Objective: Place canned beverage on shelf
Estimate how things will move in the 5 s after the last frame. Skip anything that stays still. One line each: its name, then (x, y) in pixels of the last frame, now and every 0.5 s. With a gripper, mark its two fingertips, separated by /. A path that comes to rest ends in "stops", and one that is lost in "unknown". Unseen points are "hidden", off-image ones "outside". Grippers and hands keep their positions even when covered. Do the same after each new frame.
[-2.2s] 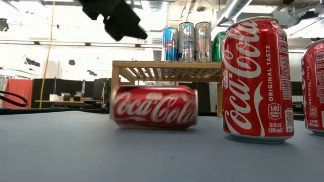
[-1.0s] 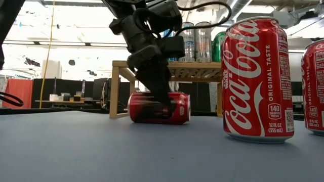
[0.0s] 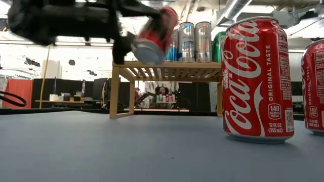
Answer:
red Coca-Cola can: (156, 35) (139, 61) (156, 87) (167, 89) (166, 89) (165, 89) (165, 89) (167, 84) (169, 80) (176, 72) (187, 63)
robot's left gripper: (159, 32)/(160, 10) (140, 50)/(144, 35) (156, 74)/(166, 62) (166, 78)/(178, 67) (165, 79)/(177, 69) (164, 78)/(177, 68) (165, 73)/(178, 61) (167, 65)/(180, 51) (168, 64)/(180, 51) (176, 74)/(185, 54) (177, 82)/(173, 55)
robot's right gripper: outside outside/(262, 5) outside/(239, 4) (198, 21)/(204, 43) (174, 58)/(191, 77) (171, 66)/(183, 80) (176, 69)/(181, 77) (163, 58)/(182, 80) (172, 65)/(181, 77) (179, 70)/(186, 80) (188, 64)/(188, 69)

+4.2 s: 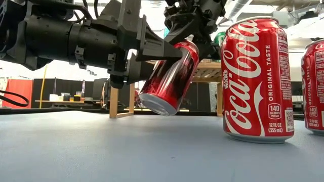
red Coca-Cola can: (170, 78) (181, 69) (191, 59) (199, 54) (203, 54) (202, 54) (199, 58) (194, 62) (190, 62) (183, 60) (178, 59)
robot's left gripper: (168, 63)/(180, 49) (177, 80)/(181, 57) (178, 81)/(175, 56) (178, 68)/(173, 41) (174, 58)/(177, 46) (176, 60)/(175, 46) (172, 66)/(176, 56) (168, 70)/(175, 60) (164, 68)/(174, 62) (172, 61)/(181, 52) (170, 61)/(181, 51)
robot's right gripper: (171, 66)/(181, 77) (185, 72)/(189, 81) (191, 51)/(188, 55) (203, 46)/(197, 48) (202, 45)/(196, 47) (203, 44)/(196, 46) (197, 47)/(200, 52) (191, 53)/(203, 57) (183, 53)/(195, 58) (175, 50)/(187, 56) (169, 48)/(182, 54)

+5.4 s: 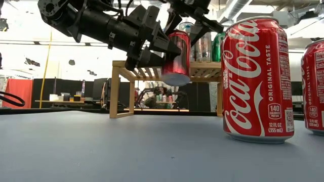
red Coca-Cola can: (176, 58) (183, 53) (177, 15) (153, 9) (150, 8) (164, 3) hidden hidden (156, 2) (154, 1) (153, 1)
robot's left gripper: (171, 60)/(181, 50) (177, 57)/(183, 45) (182, 13)/outside (160, 1)/outside (156, 5)/outside outside outside outside outside (142, 11)/outside (145, 3)/outside
robot's right gripper: (168, 46)/(181, 54) (166, 30)/(181, 41) outside outside outside outside outside outside outside stops

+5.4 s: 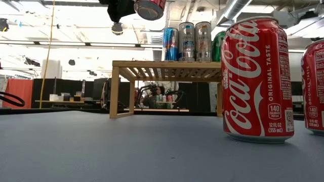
red Coca-Cola can: (151, 2) (148, 2) (152, 4) (151, 3) (150, 2) (149, 12) (148, 30) (148, 47) (148, 53) (152, 56) (153, 56)
robot's left gripper: (149, 6)/outside (160, 14)/outside (165, 7)/outside (165, 5)/outside (165, 5)/outside (147, 15)/(149, 4) (147, 41)/(147, 34) (157, 55)/(157, 49) (156, 57)/(155, 54) (160, 60)/(158, 55) (161, 61)/(159, 55)
robot's right gripper: outside outside outside outside/(159, 2) outside outside outside outside outside outside outside

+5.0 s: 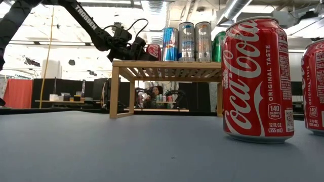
robot's left gripper: (161, 61)/(159, 55) (160, 63)/(159, 57) (159, 63)/(158, 57) (149, 65)/(148, 61) (134, 43)/(132, 34) (136, 12)/outside (137, 12)/outside (134, 19)/(127, 2) stops
robot's right gripper: outside outside outside outside outside (291, 4)/(308, 16) outside outside (315, 66)/outside outside outside

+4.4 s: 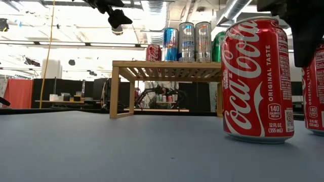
red Coca-Cola can: (320, 87) (321, 87) (321, 87) (317, 88) (281, 61) (224, 21) (182, 0) hidden hidden hidden hidden
robot's left gripper: (134, 20)/(127, 3) (134, 20)/(127, 4) (134, 20)/(127, 4) (134, 20)/(127, 4) (134, 15)/outside outside outside outside outside outside outside
robot's right gripper: (322, 75)/outside outside outside outside (286, 56)/(305, 56) (234, 11)/(242, 16) outside outside outside outside outside

